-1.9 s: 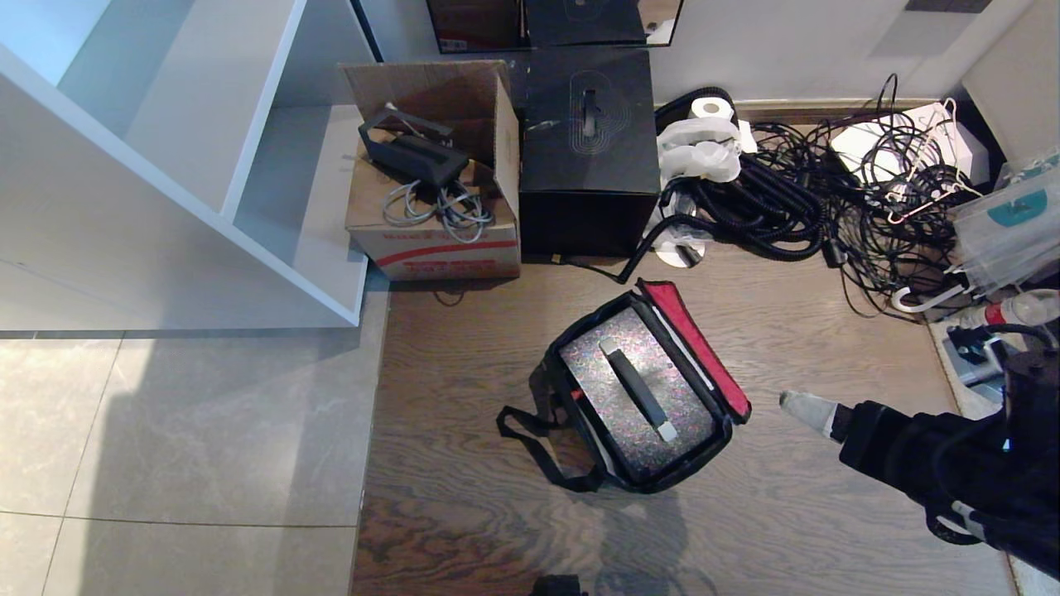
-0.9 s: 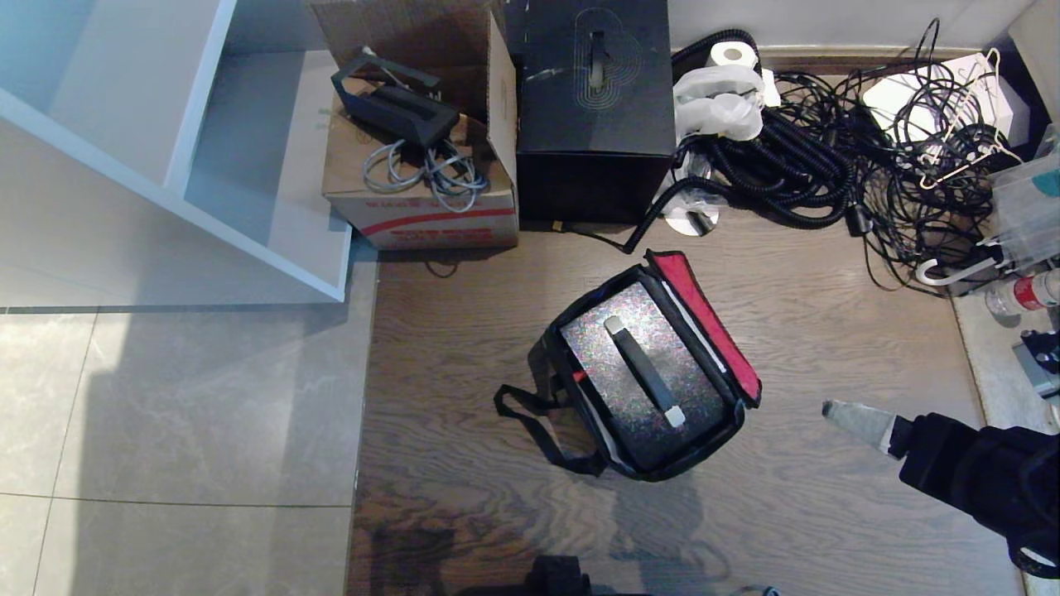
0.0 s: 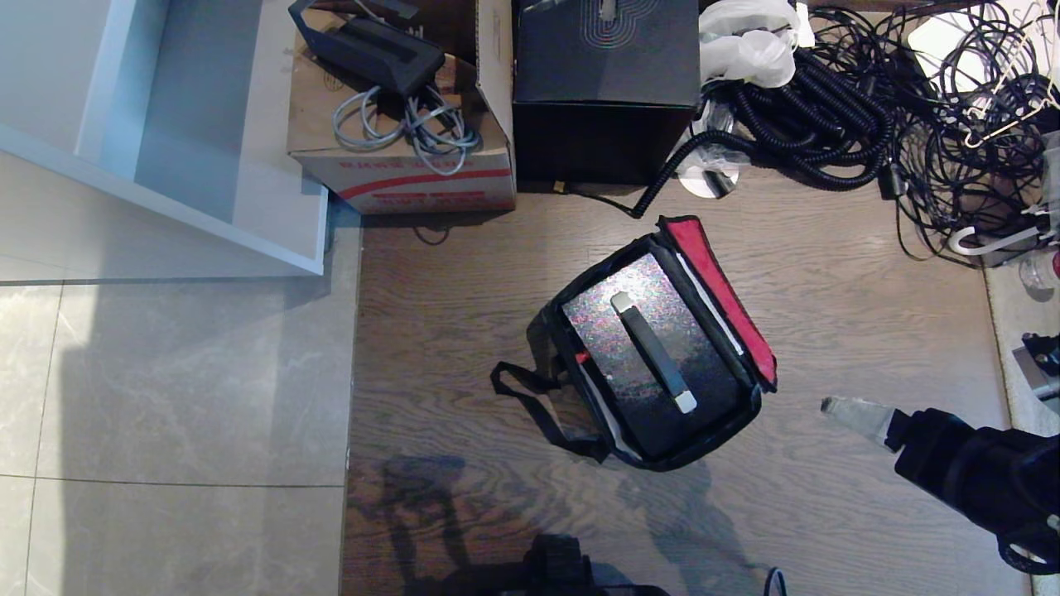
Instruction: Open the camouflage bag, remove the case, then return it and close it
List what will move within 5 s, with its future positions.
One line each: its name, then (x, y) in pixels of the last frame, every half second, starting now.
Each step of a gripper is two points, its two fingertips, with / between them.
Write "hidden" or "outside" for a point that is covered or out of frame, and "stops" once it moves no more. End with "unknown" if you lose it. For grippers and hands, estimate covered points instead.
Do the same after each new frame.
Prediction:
camouflage bag: (653, 344) (653, 369) (653, 371) (653, 371) (653, 371) (653, 371) (653, 371) (653, 371) (655, 373) (674, 366) (679, 365)
robot's right gripper: (824, 380)/(897, 428) (822, 381)/(895, 429) (817, 394)/(895, 444) (824, 373)/(897, 431) (801, 356)/(840, 415) (774, 361)/(794, 418) (775, 342)/(784, 398) (772, 358)/(775, 384) (782, 367)/(782, 368) (826, 364)/(827, 365) (803, 399)/(804, 399)

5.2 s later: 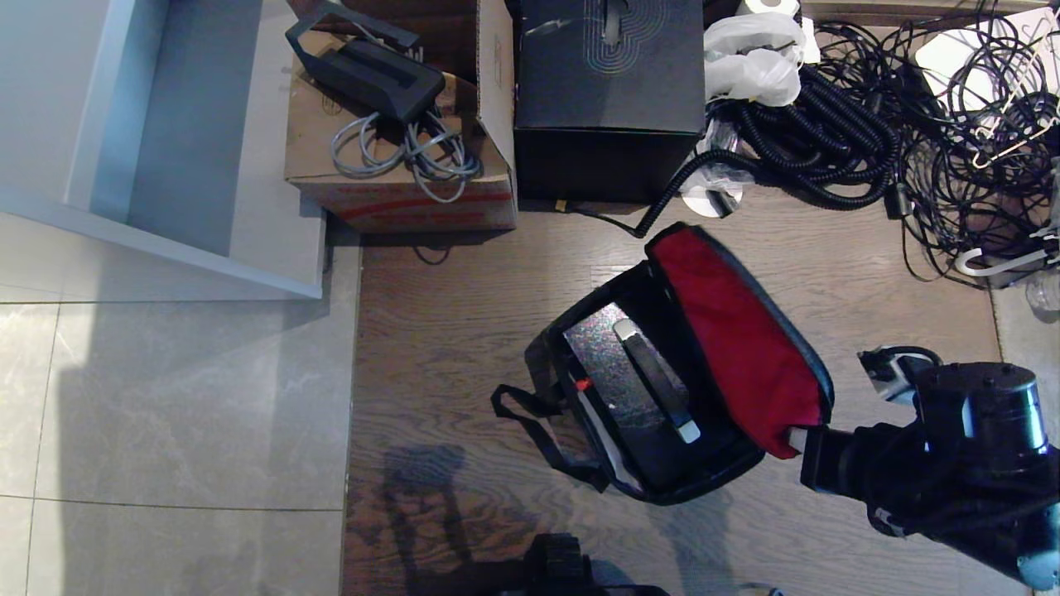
camouflage bag: (677, 366) (669, 368) (660, 370) (653, 372) (653, 372) (653, 372) (653, 372) (653, 373) (653, 376) (645, 392) (638, 410)
robot's right gripper: (790, 418)/(792, 418) (769, 443)/(771, 443) (696, 477)/(698, 477) (725, 481)/(726, 481) (905, 488)/(907, 488) outside outside outside stops

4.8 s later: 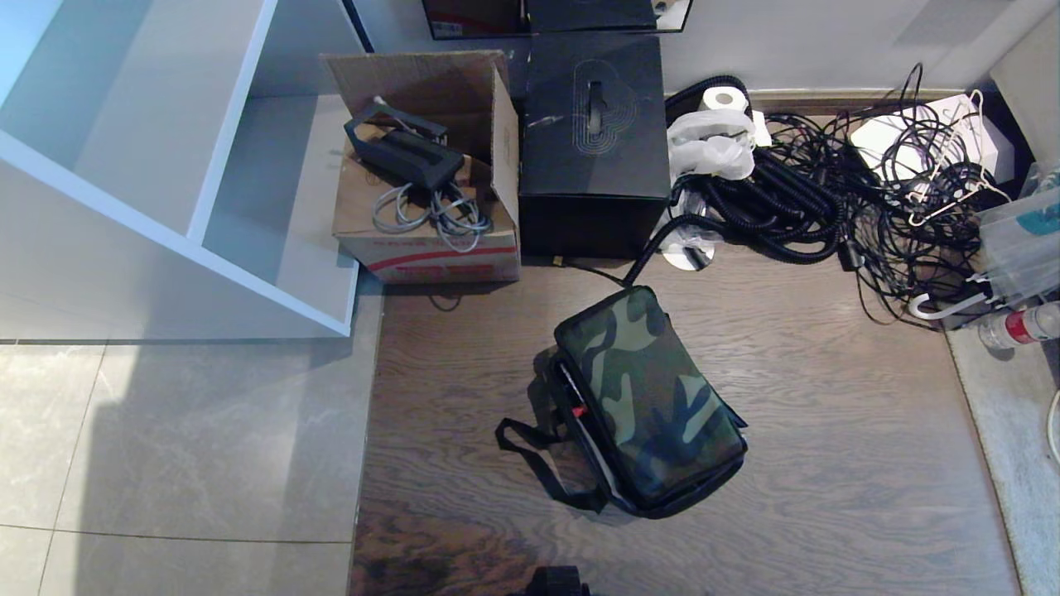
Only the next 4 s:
camouflage bag: (641, 402) (634, 422) (631, 440) (628, 463) (626, 484) (625, 504) (624, 523) (624, 535) (624, 536)

